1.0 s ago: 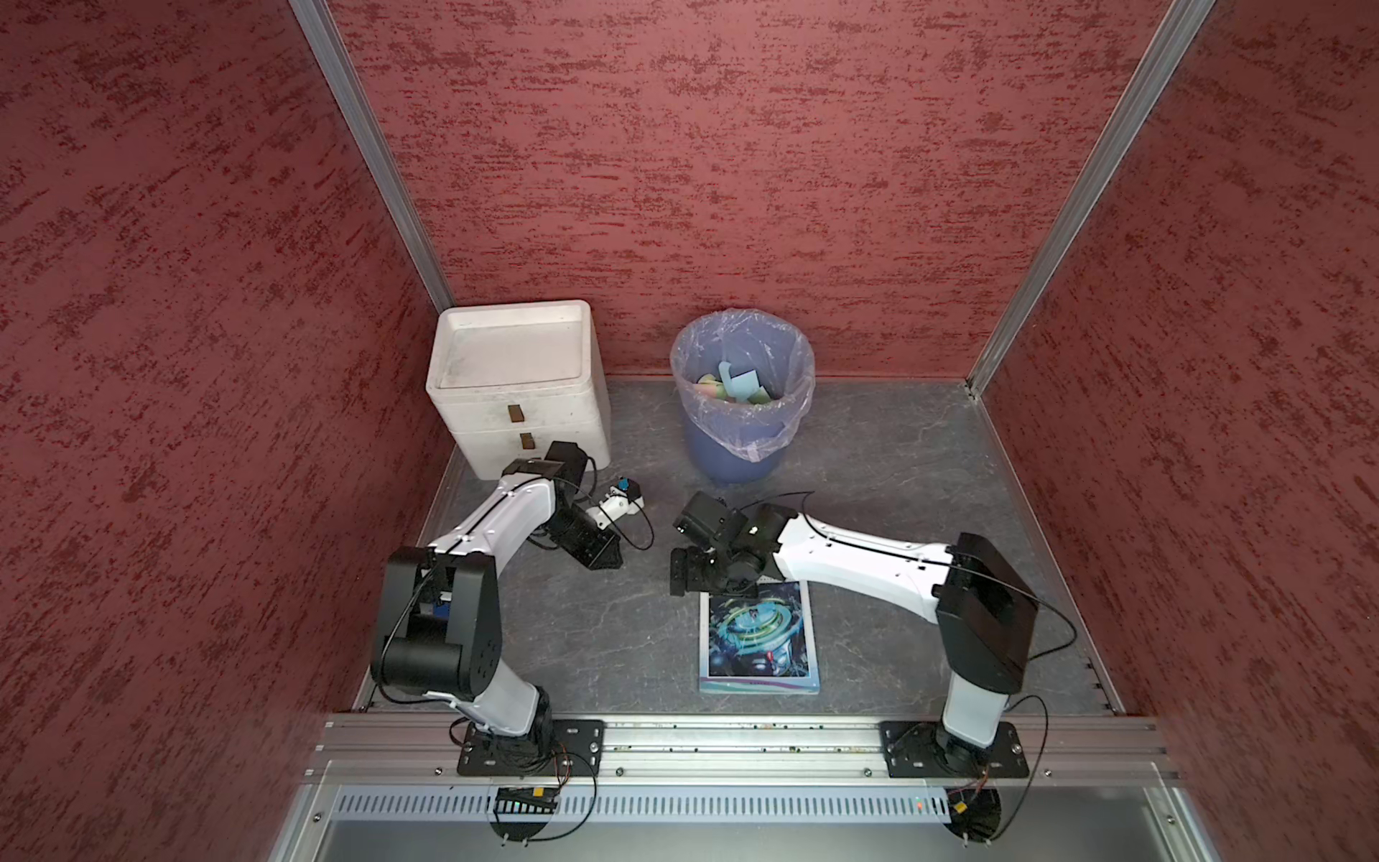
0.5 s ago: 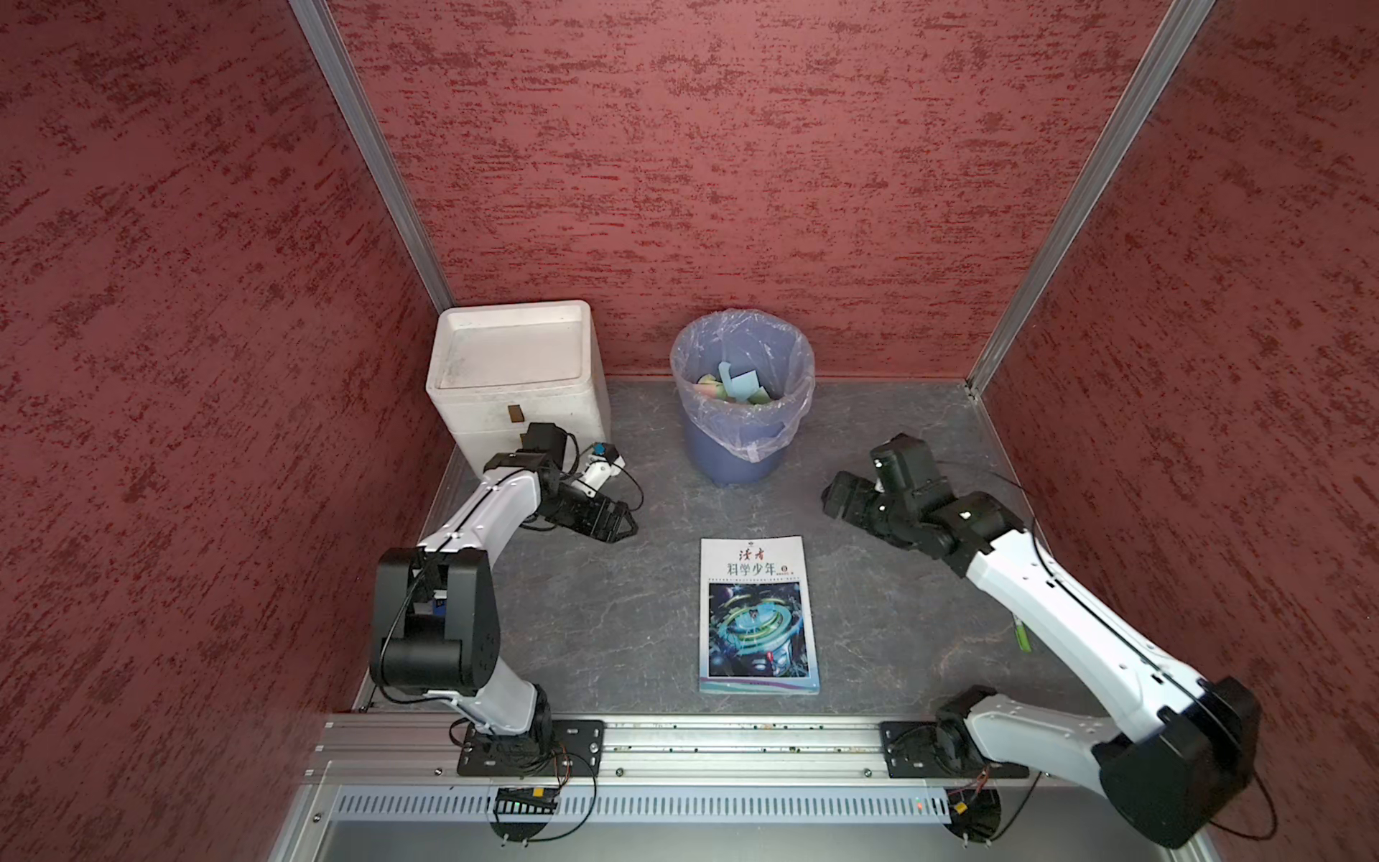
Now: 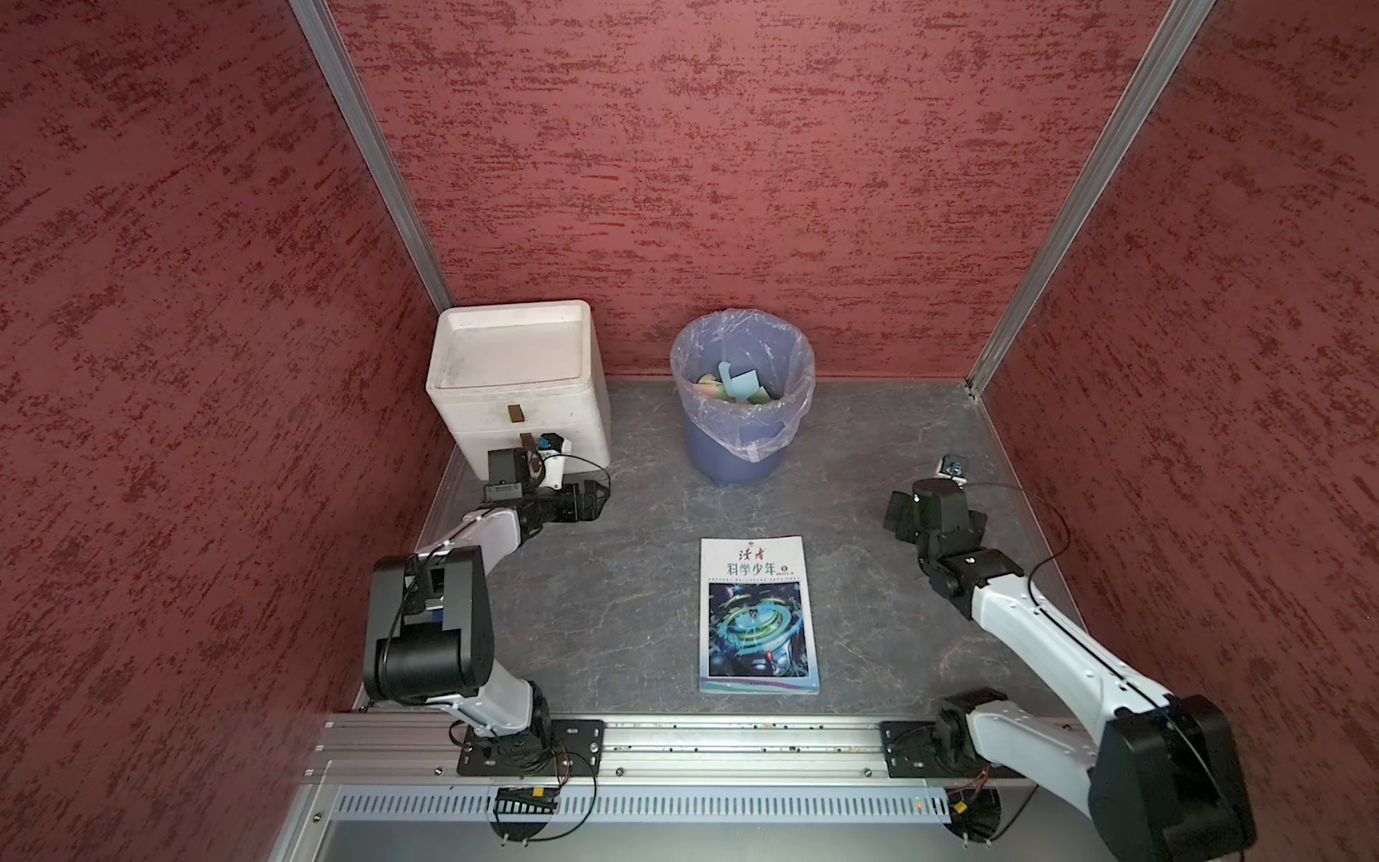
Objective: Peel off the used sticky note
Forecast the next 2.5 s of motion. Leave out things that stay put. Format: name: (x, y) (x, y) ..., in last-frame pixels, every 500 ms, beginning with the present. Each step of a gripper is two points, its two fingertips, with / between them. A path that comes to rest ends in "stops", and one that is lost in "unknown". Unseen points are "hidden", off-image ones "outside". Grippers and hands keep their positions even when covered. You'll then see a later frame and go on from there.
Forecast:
robot's right gripper: (903, 498)/(960, 513) (900, 501)/(955, 515) (876, 494)/(928, 496) (882, 477)/(933, 480) (882, 477)/(932, 480) unknown

